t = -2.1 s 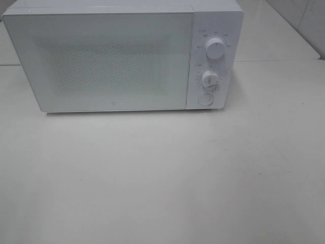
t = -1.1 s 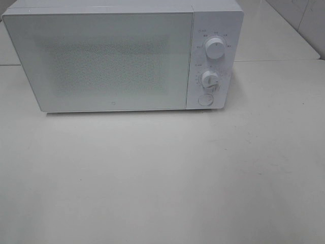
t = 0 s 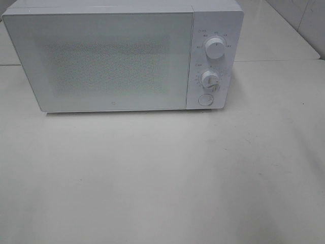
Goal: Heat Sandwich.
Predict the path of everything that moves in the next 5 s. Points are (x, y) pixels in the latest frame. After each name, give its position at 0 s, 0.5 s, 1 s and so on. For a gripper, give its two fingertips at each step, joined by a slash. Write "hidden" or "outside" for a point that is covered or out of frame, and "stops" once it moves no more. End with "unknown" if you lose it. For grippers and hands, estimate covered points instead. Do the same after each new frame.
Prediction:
black robot gripper: outside (314, 61)/(318, 57) (266, 79)/(270, 76) (231, 100)/(235, 98) (207, 107)/(211, 106) (212, 101)/(215, 101) (217, 96)/(219, 100) (221, 105)/(222, 109) (222, 116)/(223, 120) (213, 115)/(214, 119) (208, 106)/(209, 109)

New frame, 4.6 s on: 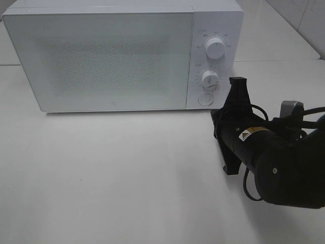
white microwave door: (104, 62) (104, 62) (104, 62) (104, 62) (104, 64) (104, 65) (104, 67) (80, 89) (57, 111) (51, 115) (51, 115)
black robot gripper: (211, 111)/(212, 115) (207, 104)/(208, 108) (204, 99)/(204, 103) stops

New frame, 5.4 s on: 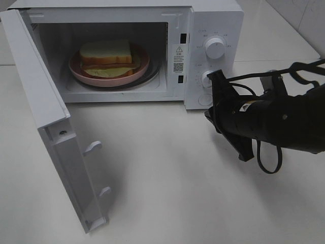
black robot gripper: (206, 112)/(207, 116) (201, 114)/(201, 118) (200, 118)/(199, 123) (210, 134)/(211, 138) (216, 142)/(218, 148) (221, 148)/(225, 156) (215, 138)/(217, 149) (206, 123)/(206, 139) (197, 109)/(196, 128) (177, 99)/(175, 118) (154, 90)/(153, 108)

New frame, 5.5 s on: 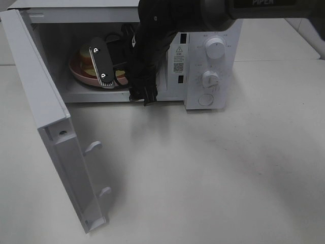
pink plate: (109, 65) (109, 65) (109, 65) (109, 65) (110, 65) (111, 66) (113, 66) (117, 68) (119, 70) (119, 73) (126, 79)
sandwich: (108, 59) (108, 59) (108, 59) (108, 59) (109, 59) (110, 59) (111, 60) (115, 62) (116, 63) (116, 66) (121, 72)
black robot gripper: (131, 81)/(131, 98) (125, 80)/(125, 96) (120, 79)/(120, 95) (118, 80)/(117, 94) (120, 80)/(119, 90) (121, 81)/(121, 87) (123, 80)/(123, 86) (128, 82)/(128, 87) (132, 84)/(132, 90) (137, 90)/(138, 96) (146, 100)/(147, 106)

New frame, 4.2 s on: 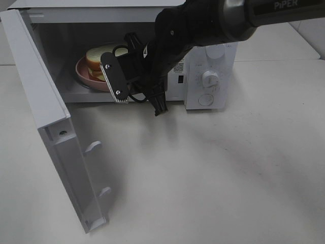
pink plate: (119, 71) (120, 75) (132, 83) (152, 91) (174, 101) (201, 113) (231, 127) (255, 132) (282, 130) (315, 129) (324, 131)
sandwich: (116, 64) (116, 68) (127, 75) (146, 83) (170, 93) (198, 103) (226, 116) (249, 121) (277, 120) (309, 120) (324, 122)
black robot gripper: (133, 85)/(134, 91) (140, 93)/(141, 99) (152, 105)/(154, 111) (173, 116)/(175, 123) (193, 131)/(197, 138) (221, 148)/(227, 159) (253, 166)/(259, 180) (273, 171)/(279, 186) (295, 168)/(298, 182) (320, 166)/(320, 178) outside

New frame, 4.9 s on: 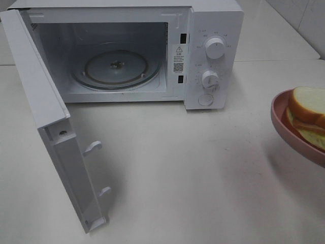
pink plate: (324, 132) (324, 130) (324, 138) (324, 151) (324, 164) (324, 169) stops
sandwich: (324, 122) hidden hidden hidden hidden hidden (324, 162) stops
black robot gripper: outside outside outside outside (311, 172)/(306, 186) (305, 173)/(299, 189) (298, 175)/(291, 192) (290, 168)/(278, 186) (291, 152)/(279, 169) (303, 138)/(285, 158) (320, 132)/(288, 167)

